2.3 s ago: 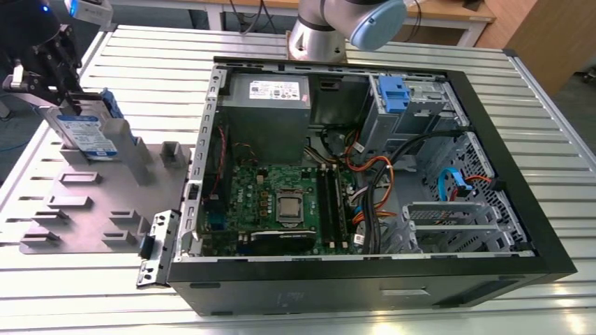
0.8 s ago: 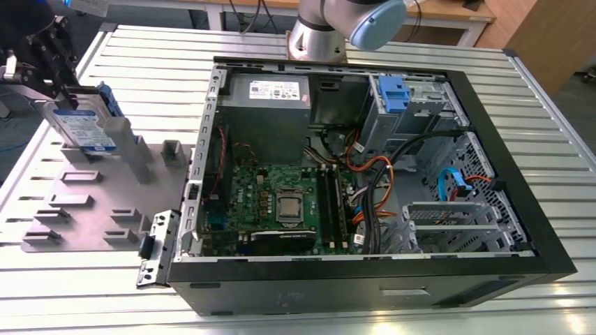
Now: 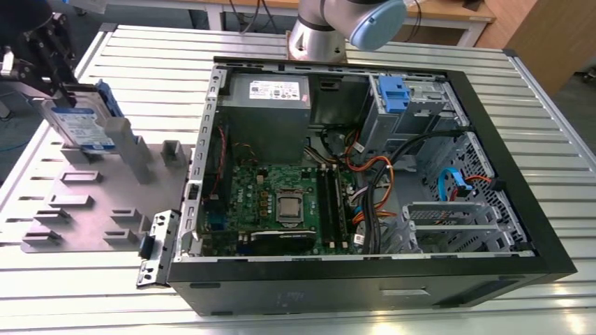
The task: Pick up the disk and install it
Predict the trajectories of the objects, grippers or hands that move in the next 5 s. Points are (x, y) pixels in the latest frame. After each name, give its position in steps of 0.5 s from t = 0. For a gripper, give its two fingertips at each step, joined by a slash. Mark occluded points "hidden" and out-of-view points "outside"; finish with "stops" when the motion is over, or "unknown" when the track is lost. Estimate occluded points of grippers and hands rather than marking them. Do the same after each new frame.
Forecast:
hard disk in blue caddy: (90, 122) (82, 110) (74, 98) (65, 85) (58, 73) (48, 58) (39, 43) (30, 30) (25, 20) (27, 20) (34, 21)
gripper: (79, 100)/(73, 112) (72, 88)/(65, 100) (64, 75)/(56, 87) (55, 61)/(47, 73) (45, 46)/(36, 58) (34, 29)/(24, 41) (22, 10)/(12, 22) outside outside outside outside

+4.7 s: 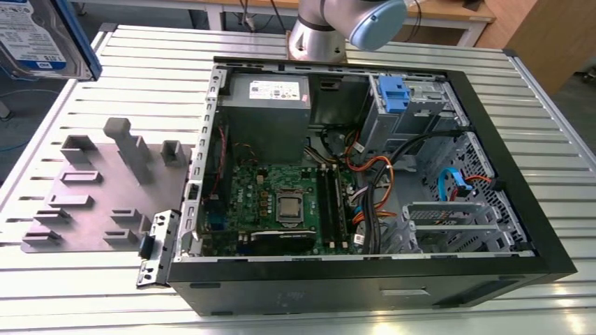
hard disk in blue caddy: (29, 20) (38, 21) (49, 22) (60, 22) (72, 23) (84, 24) (96, 24) (108, 25) (119, 25) (130, 25) (141, 26)
gripper: outside outside outside outside outside outside outside outside outside outside/(115, 1) outside/(127, 1)

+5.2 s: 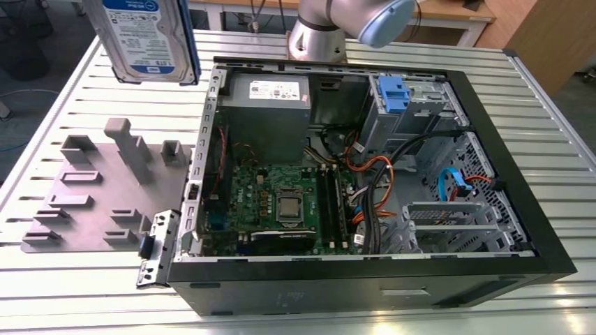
hard disk in blue caddy: (145, 26) (156, 27) (168, 27) (179, 27) (190, 28) (201, 29) (212, 29) (223, 30) (235, 31) (248, 31) (263, 32)
gripper: outside/(132, 2) outside/(144, 2) outside/(156, 3) outside/(168, 4) outside/(181, 4) outside/(193, 5) outside/(206, 6) outside/(219, 7) outside/(233, 7) outside/(246, 8) outside/(267, 9)

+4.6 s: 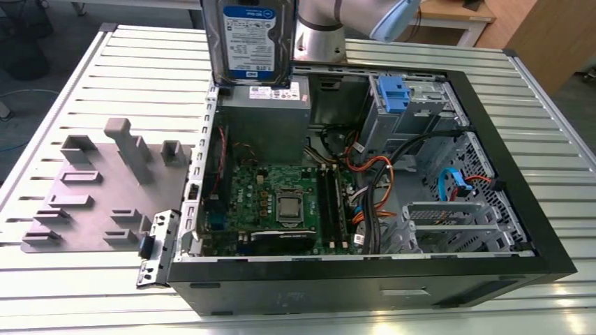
hard disk in blue caddy: (250, 32) (266, 32) (280, 33) (293, 34) (304, 34) (315, 35) (322, 35) (325, 36) (328, 36) (331, 36) (335, 36)
gripper: outside/(249, 8) outside/(270, 10) outside/(283, 10) outside/(297, 11) (308, 0)/(310, 12) (319, 1)/(321, 12) (329, 2)/(331, 13) (334, 2)/(336, 13) (334, 2)/(336, 13) (335, 2)/(337, 13) (339, 2)/(342, 13)

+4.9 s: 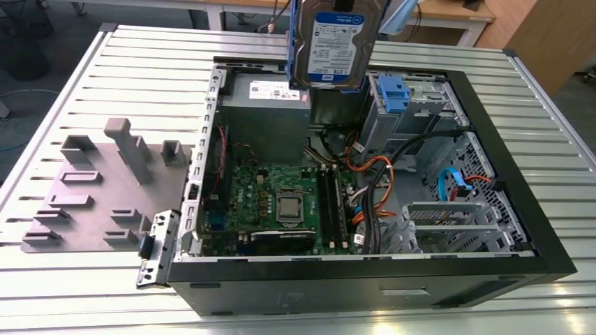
hard disk in blue caddy: (334, 36) (337, 36) (338, 37) (338, 37) (339, 39) (340, 43) (341, 47) (343, 53) (345, 60) (346, 66) (348, 73)
gripper: (338, 2)/(341, 13) (342, 2)/(344, 13) (342, 2)/(344, 13) (342, 3)/(345, 14) (343, 4)/(345, 16) (344, 8)/(346, 19) (345, 12)/(348, 24) (347, 18)/(350, 30) (348, 23)/(352, 36) (350, 29)/(354, 42) (352, 35)/(356, 49)

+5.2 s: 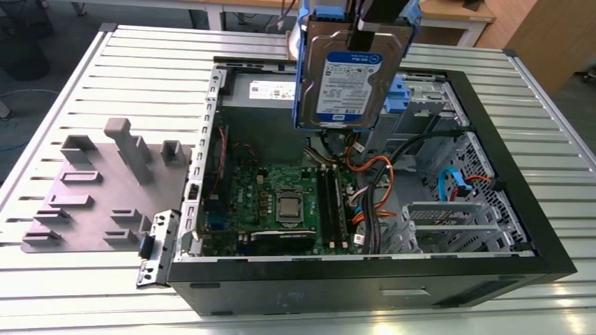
hard disk in blue caddy: (349, 75) (351, 83) (353, 90) (355, 98) (357, 106) (359, 115) (362, 125) (365, 136) (368, 147) (371, 149) (374, 152)
gripper: (353, 37)/(357, 51) (355, 44)/(359, 59) (358, 52)/(362, 67) (360, 60)/(364, 76) (362, 67)/(367, 84) (365, 76)/(370, 94) (368, 85)/(373, 104) (371, 95)/(377, 115) (374, 106)/(380, 126) (375, 110)/(382, 131) (376, 110)/(383, 131)

